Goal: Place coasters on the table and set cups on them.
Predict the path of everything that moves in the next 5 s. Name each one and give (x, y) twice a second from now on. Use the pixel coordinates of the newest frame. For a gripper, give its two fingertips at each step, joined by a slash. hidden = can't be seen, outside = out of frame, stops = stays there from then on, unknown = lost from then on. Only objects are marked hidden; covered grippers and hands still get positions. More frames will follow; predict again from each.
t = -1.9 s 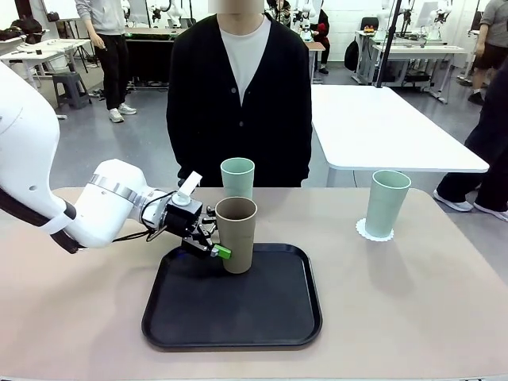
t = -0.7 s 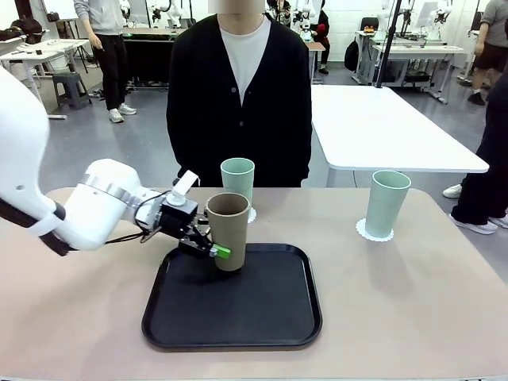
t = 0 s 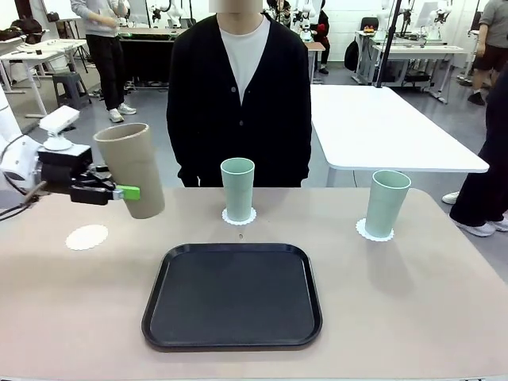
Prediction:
brown plastic cup: (131, 169) (125, 170) (110, 172) (69, 181) (60, 187) (62, 190) (63, 192) (65, 196) (66, 201) (70, 205) (75, 209)
robot's left gripper: (142, 195)/(155, 176) (134, 194)/(148, 176) (122, 195)/(133, 179) (74, 199)/(80, 186) (73, 207)/(77, 193) (72, 207)/(77, 194) (73, 209)/(78, 196) (76, 219)/(83, 202) (75, 222)/(83, 204) (79, 225)/(87, 208) (83, 228)/(91, 211)

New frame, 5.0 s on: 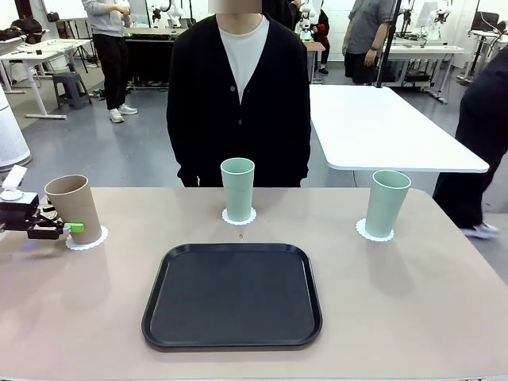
robot's left gripper: (83, 228)/(91, 211) (81, 230)/(90, 210) (79, 230)/(88, 210) (71, 231)/(80, 211) (51, 236)/(60, 215) (15, 208)/(19, 186) (4, 193)/(0, 175) outside outside outside outside

